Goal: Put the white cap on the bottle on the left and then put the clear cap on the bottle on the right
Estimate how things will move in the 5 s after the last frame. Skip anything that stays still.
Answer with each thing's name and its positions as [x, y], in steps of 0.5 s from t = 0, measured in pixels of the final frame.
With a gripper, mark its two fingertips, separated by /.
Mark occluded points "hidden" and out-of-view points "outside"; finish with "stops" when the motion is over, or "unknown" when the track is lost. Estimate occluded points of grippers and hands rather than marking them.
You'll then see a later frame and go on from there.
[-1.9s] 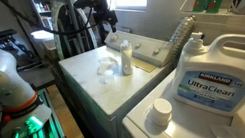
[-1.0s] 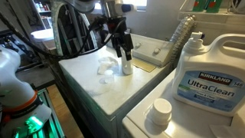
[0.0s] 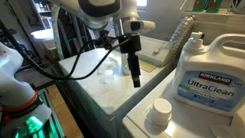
white cap: [161, 112] [161, 111] [161, 111] [162, 111] [162, 110] [162, 101] [156, 82] [147, 58] [144, 42] [130, 27] [126, 28]
gripper: [138, 87]/[135, 80] [147, 98]/[150, 86] [155, 107]/[158, 91] [156, 115]/[160, 97] [160, 115]/[163, 97] [164, 109]/[165, 97] [154, 77]/[152, 68] [148, 57]/[144, 51] [146, 42]/[141, 38] [134, 26]/[127, 23] [128, 29]/[121, 26]

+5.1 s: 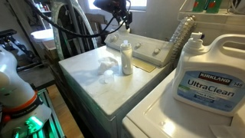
white cap: [124, 28] [123, 31] [124, 34] [124, 36] [125, 38] [125, 40] [125, 40] [125, 42] stops
gripper: [128, 29]/[121, 26] [127, 32]/[119, 31] [128, 33]/[120, 33] [128, 36]/[120, 35] [129, 37]/[121, 37] [130, 39]/[122, 39] [129, 39]/[121, 39] [129, 42]/[121, 42] stops

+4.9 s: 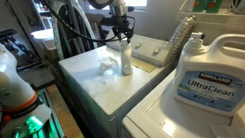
gripper: [129, 43]/[121, 42] [130, 44]/[119, 42] [132, 38]/[121, 37] [121, 36]/[110, 33] [118, 38]/[107, 35] [111, 52]/[100, 47] [110, 62]/[102, 57] [107, 71]/[100, 66] [110, 74]/[104, 68] [111, 76]/[105, 70] [110, 76]/[106, 72]

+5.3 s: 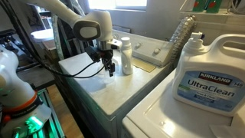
clear cap: [109, 76] [111, 72] [120, 73] [138, 74] [148, 67] [163, 44] [173, 32] [180, 27] [188, 23] [194, 26] [195, 31]
gripper: [111, 76]/[107, 71] [113, 71]/[108, 67] [118, 74]/[114, 68] [139, 75]/[137, 66] [145, 74]/[143, 65] [163, 44]/[162, 35] [169, 32]/[171, 24] [177, 25]/[182, 16] [182, 26]/[191, 14] [187, 30]/[199, 17] [186, 35]/[201, 23]

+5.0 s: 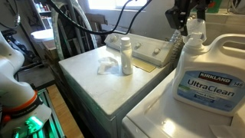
clear cap: [195, 31] [195, 32] [196, 33] [196, 34] [195, 36] [195, 38] stops
gripper: [186, 35]/[201, 23] [186, 38]/[202, 27] [186, 38]/[203, 27] [186, 38]/[202, 27] [186, 38]/[203, 28] [183, 44]/[207, 30] [184, 46]/[210, 33] [190, 40]/[215, 24] [181, 38]/[204, 25] [176, 42]/[198, 30] [181, 43]/[203, 30]

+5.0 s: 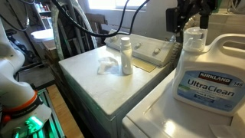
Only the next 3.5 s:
clear cap: [194, 39] [197, 39] stops
gripper: [181, 43]/[203, 30] [184, 45]/[206, 32] [191, 46]/[213, 32] [195, 45]/[214, 30] [202, 32]/[216, 15] [164, 10]/outside outside outside

